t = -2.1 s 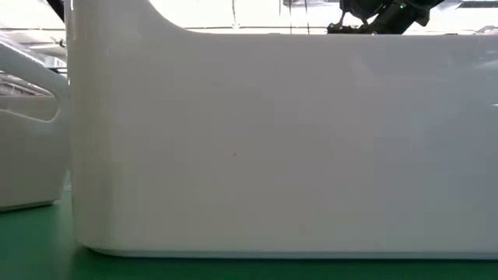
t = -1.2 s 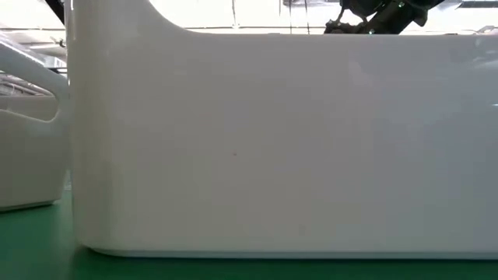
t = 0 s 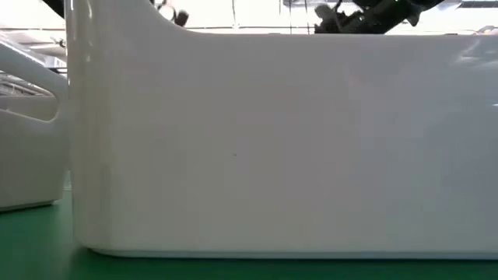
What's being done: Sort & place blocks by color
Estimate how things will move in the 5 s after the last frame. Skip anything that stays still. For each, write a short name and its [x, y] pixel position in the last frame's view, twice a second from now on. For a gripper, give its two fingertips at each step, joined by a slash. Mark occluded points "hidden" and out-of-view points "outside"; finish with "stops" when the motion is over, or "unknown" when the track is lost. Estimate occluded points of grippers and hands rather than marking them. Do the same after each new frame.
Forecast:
left gripper: [201, 72]/[195, 84] [228, 18]/[232, 21] [240, 1]/[236, 0] [246, 0]/[242, 0] [248, 0]/[244, 0] [246, 20]/[240, 40] outside outside outside outside outside
right gripper: [300, 72]/[307, 86] [274, 18]/[277, 25] [255, 2]/[257, 0] [246, 0]/[249, 0] [245, 0]/[248, 0] [286, 15]/[289, 29] outside outside outside outside outside

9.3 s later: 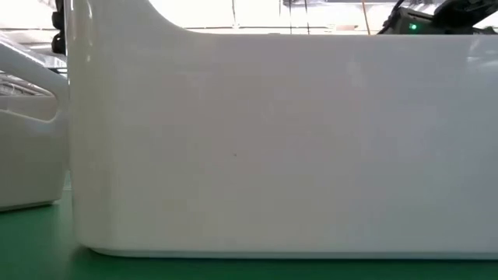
blue block: hidden hidden hidden hidden hidden hidden [280, 14] [282, 15] [269, 1] [266, 0] [265, 0]
right gripper: outside outside outside outside outside outside [277, 3]/[274, 25] [278, 4]/[275, 26] [265, 0]/[263, 9] [263, 0]/[261, 3] [262, 0]/[260, 2]

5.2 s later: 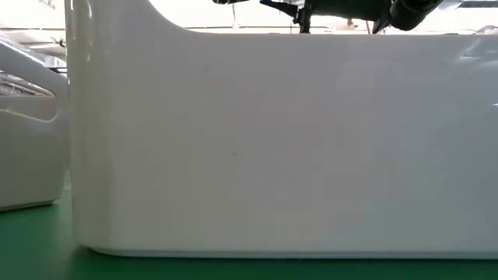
blue block: [265, 0] [253, 3] [244, 5] hidden hidden hidden hidden hidden hidden hidden hidden
left gripper: [262, 0]/[259, 0] [257, 1]/[253, 4] [254, 2]/[248, 8] outside outside outside outside outside outside outside outside
right gripper: [262, 0]/[259, 2] [272, 0]/[273, 18] [280, 0]/[284, 32] outside outside outside outside outside outside outside [303, 0]/[302, 14]

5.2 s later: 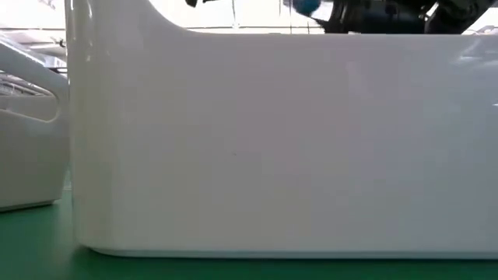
right gripper: [303, 0]/[302, 14] [281, 0]/[280, 8] [259, 0]/[257, 3] [250, 0]/[247, 0] outside [253, 0]/[244, 2] [274, 0]/[266, 20] [298, 6]/[295, 42] [316, 16]/[318, 59] [330, 29]/[334, 75] outside

